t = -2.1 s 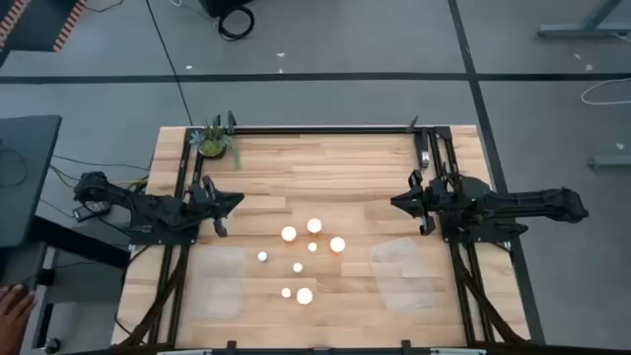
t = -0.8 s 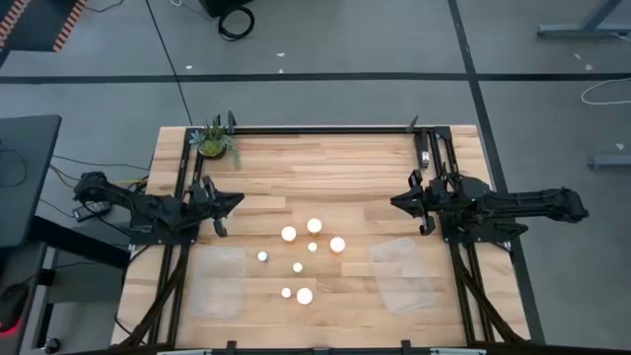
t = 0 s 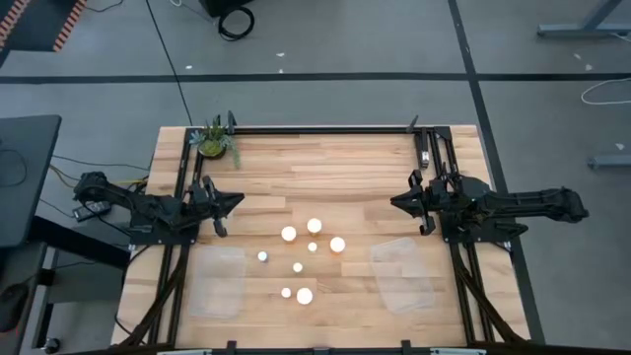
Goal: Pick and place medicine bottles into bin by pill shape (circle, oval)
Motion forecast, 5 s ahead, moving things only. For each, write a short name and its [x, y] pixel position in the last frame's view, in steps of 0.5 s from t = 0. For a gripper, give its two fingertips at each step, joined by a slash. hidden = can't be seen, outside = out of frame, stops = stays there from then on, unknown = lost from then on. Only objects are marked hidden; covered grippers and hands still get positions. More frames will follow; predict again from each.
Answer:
robot's left gripper: [244, 195]/[245, 196] [244, 195]/[245, 196] [245, 196]/[245, 197] [250, 225]/[250, 226] [261, 244]/[261, 251] [270, 249]/[272, 262] [276, 241]/[281, 255] [282, 246]/[290, 258] [266, 243]/[275, 254] [264, 246]/[271, 259] [263, 253]/[271, 264]

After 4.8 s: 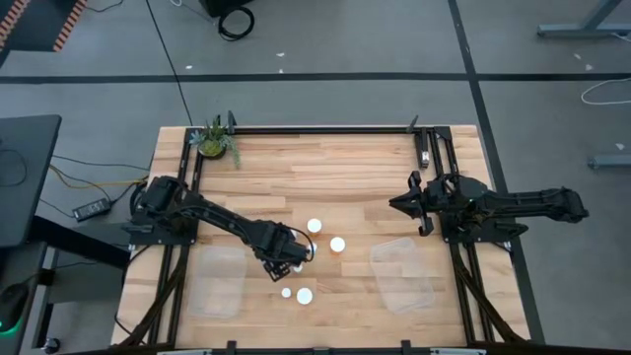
robot's left gripper: [264, 249]/[271, 261] [261, 255]/[269, 266] [265, 260]/[271, 268] [263, 269]/[267, 274] [263, 282]/[267, 286] [249, 296]/[255, 300] [233, 301]/[238, 305] [221, 296]/[228, 300] [225, 307]/[231, 311] stops

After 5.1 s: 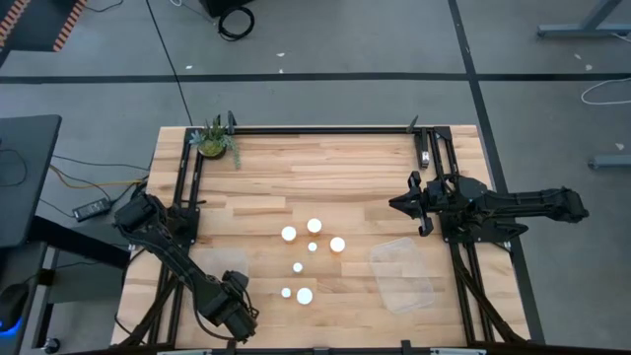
robot's left gripper: [225, 306]/[234, 311] [225, 303]/[235, 310] [229, 292]/[239, 299] [258, 287]/[267, 294] [282, 286]/[289, 292] [320, 271]/[326, 278] [313, 265]/[319, 274] [291, 275]/[298, 286] [289, 269]/[298, 280] [292, 268]/[302, 279] [295, 266]/[303, 274]

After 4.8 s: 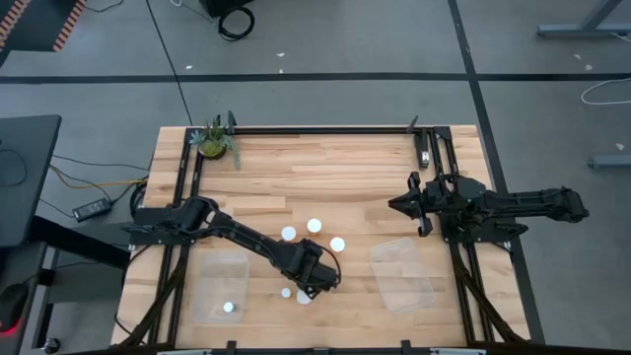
robot's left gripper: [294, 266]/[302, 276] [296, 267]/[302, 273] [297, 265]/[302, 272] [290, 269]/[295, 276] [269, 279]/[273, 286] [255, 284]/[260, 291] [241, 280]/[246, 287] [238, 273]/[244, 279] [218, 264]/[224, 270] [230, 274]/[237, 279] [234, 269]/[240, 273]

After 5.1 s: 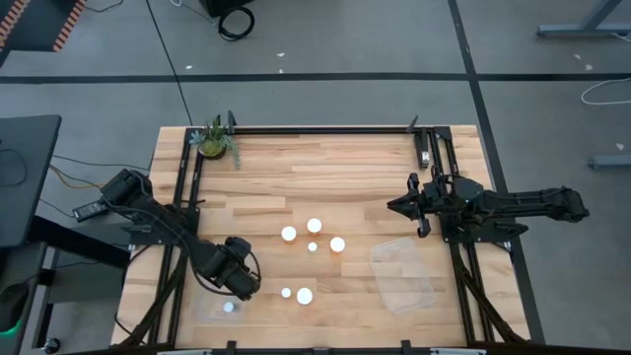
robot's left gripper: [234, 269]/[241, 273] [233, 268]/[242, 275] [227, 271]/[238, 279] [271, 284]/[279, 291] [281, 290]/[288, 299] [272, 292]/[281, 306] [282, 289]/[289, 301] [284, 291]/[288, 297] [282, 294]/[286, 300] [256, 292]/[261, 298] [229, 287]/[234, 293]

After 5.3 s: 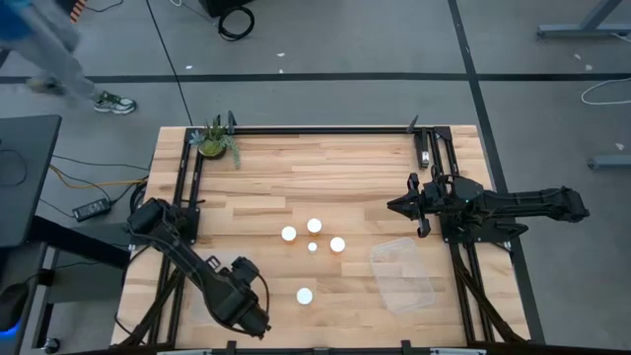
robot's left gripper: [225, 280]/[231, 286] [218, 270]/[224, 275] [219, 271]/[224, 275] [215, 272]/[221, 276] [212, 273]/[223, 280] [209, 273]/[222, 281] [229, 273]/[240, 280] [265, 263]/[275, 270] [292, 259]/[300, 266] [309, 254]/[317, 263] [307, 251]/[315, 260]

